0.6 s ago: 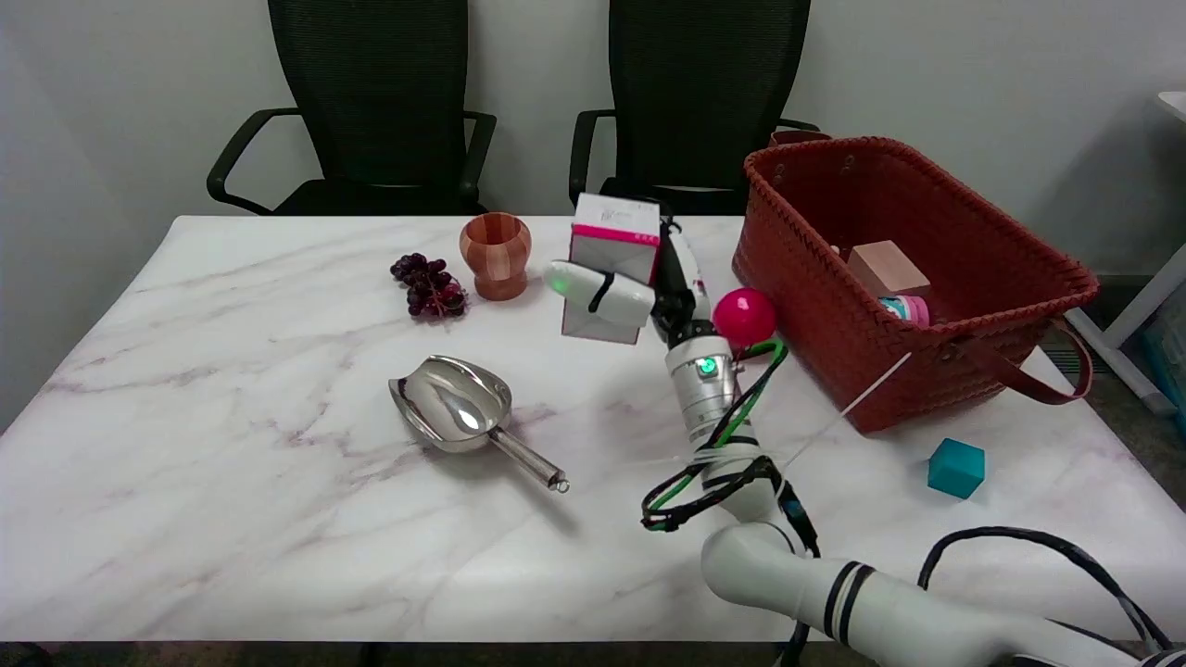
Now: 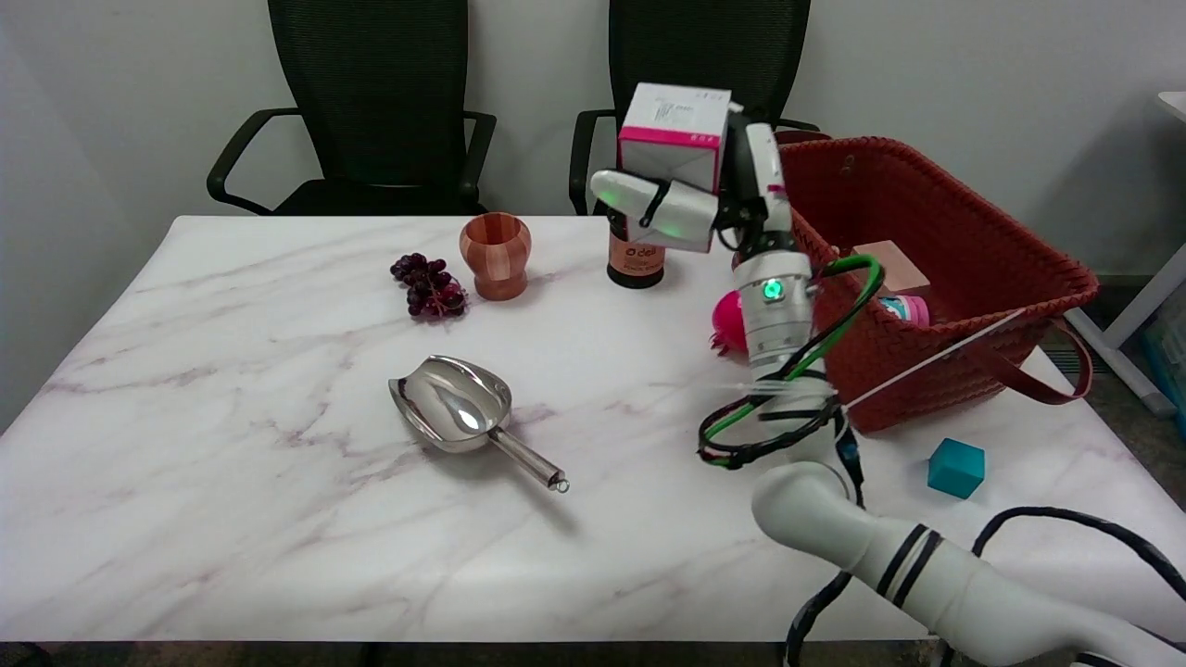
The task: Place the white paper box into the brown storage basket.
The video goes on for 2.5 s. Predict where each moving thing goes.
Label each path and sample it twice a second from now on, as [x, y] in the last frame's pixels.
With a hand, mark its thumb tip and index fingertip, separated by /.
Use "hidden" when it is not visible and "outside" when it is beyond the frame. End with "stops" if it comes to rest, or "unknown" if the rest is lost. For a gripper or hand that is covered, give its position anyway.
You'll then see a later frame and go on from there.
white paper box with pink stripe: [671, 165] [751, 107] [802, 141] [854, 174] [825, 228] [843, 252]
white five-fingered robot hand: [597, 183]/[678, 109] [673, 154]/[738, 41] [753, 183]/[830, 54] [834, 213]/[923, 67] [877, 206]/[982, 41] [867, 139]/[1015, 6]

